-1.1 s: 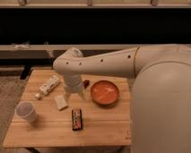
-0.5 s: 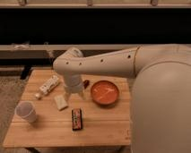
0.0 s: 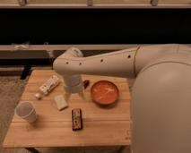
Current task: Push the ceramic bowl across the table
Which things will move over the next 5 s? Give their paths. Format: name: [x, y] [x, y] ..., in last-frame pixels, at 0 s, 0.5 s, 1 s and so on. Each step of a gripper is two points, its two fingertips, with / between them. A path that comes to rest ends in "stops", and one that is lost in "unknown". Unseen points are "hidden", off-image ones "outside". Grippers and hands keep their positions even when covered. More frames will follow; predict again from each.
orange ceramic bowl: [105, 93] [105, 93] [105, 93] [105, 93] [105, 93] [105, 93] [105, 93] [107, 92] [112, 92] [105, 92] [98, 92]
robot's right gripper: [67, 100]/[86, 98] [67, 100]/[86, 98] [67, 100]/[86, 98] [76, 96]/[93, 94] [89, 89]/[104, 87] [89, 93]/[103, 92] [87, 95]/[101, 93] [91, 97]/[99, 96] [98, 93]/[99, 93] [96, 89]/[97, 88] [87, 90]/[88, 90]

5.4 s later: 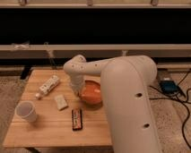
orange ceramic bowl: [92, 92] [102, 93] [113, 94] [123, 94] [111, 89] [106, 89] [105, 93] [103, 96] [112, 93] stops
robot's right gripper: [78, 96]/[79, 96] [84, 102]/[85, 101] [103, 101]/[104, 101] [108, 93]/[109, 93] [97, 88]/[98, 88] [84, 90]/[85, 90] [78, 99]/[80, 98] [83, 101]/[96, 98] [89, 95]/[106, 92] [85, 94]/[103, 90] [85, 89]/[102, 85]

